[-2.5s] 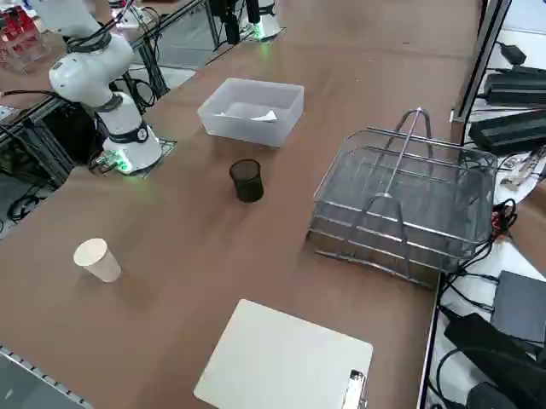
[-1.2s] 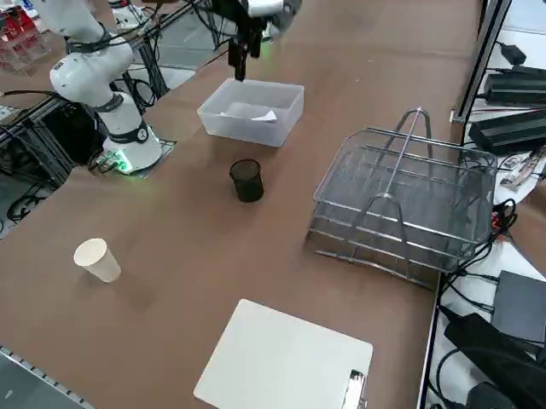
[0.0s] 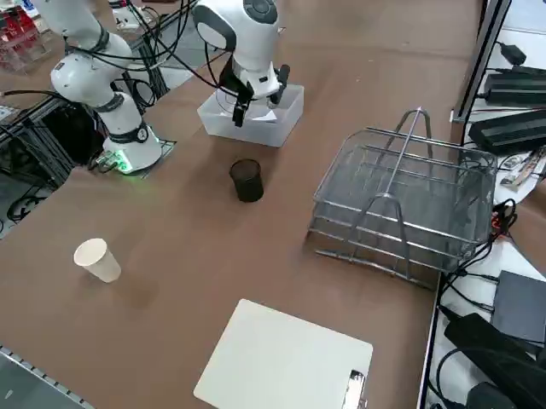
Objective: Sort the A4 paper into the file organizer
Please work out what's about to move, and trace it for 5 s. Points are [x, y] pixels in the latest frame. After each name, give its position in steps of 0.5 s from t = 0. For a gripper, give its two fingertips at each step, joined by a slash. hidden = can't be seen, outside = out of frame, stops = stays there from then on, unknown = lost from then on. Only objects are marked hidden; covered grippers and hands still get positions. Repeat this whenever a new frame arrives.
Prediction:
white A4 paper sheet: [249, 120] [249, 120] [249, 120] [251, 118] [258, 114] [269, 106] [286, 100] [311, 97] [336, 94] [356, 108] [366, 134]
gripper: [238, 125]/[247, 101] [240, 129]/[248, 107] [240, 129]/[246, 114] [244, 120]/[245, 119] [251, 106]/[252, 105] [255, 82]/[255, 82] [267, 64]/[268, 63] [287, 52]/[288, 52] [309, 48]/[309, 48] [339, 72]/[339, 72] [324, 115]/[324, 114]

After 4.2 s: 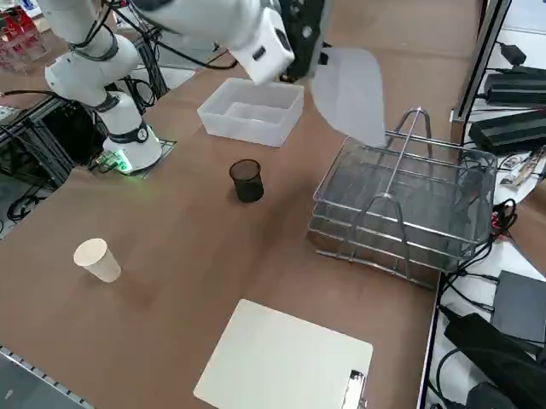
white A4 paper sheet: [349, 93] [363, 122] [365, 143] [363, 160] [365, 174] [378, 179] [389, 179] [400, 180] [405, 181] [403, 184] [402, 187]
gripper: [326, 57]/[326, 56] [338, 92]/[338, 91] [317, 132]/[317, 131] [318, 165]/[318, 164] [316, 180]/[316, 180] [330, 178]/[331, 178] [341, 179]/[341, 179] [359, 164]/[359, 163] [355, 167]/[355, 167] [359, 164]/[359, 164] [364, 162]/[364, 162]

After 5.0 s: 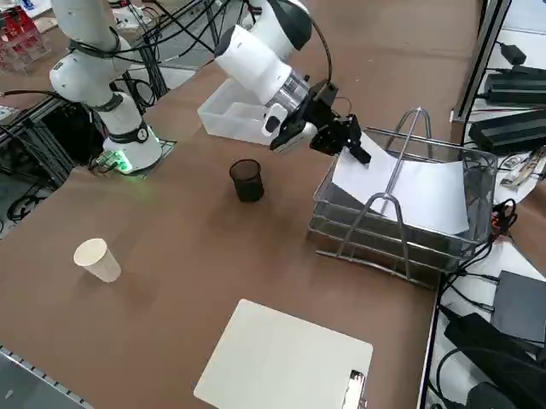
gripper: [364, 162]/[364, 162] [371, 160]/[372, 160] [365, 163]/[381, 157] [357, 157]/[386, 142] [337, 147]/[366, 129] [309, 148]/[336, 127] [285, 167]/[313, 141] [265, 162]/[294, 133] [246, 127]/[275, 98] [263, 79]/[282, 56] [251, 49]/[268, 30]

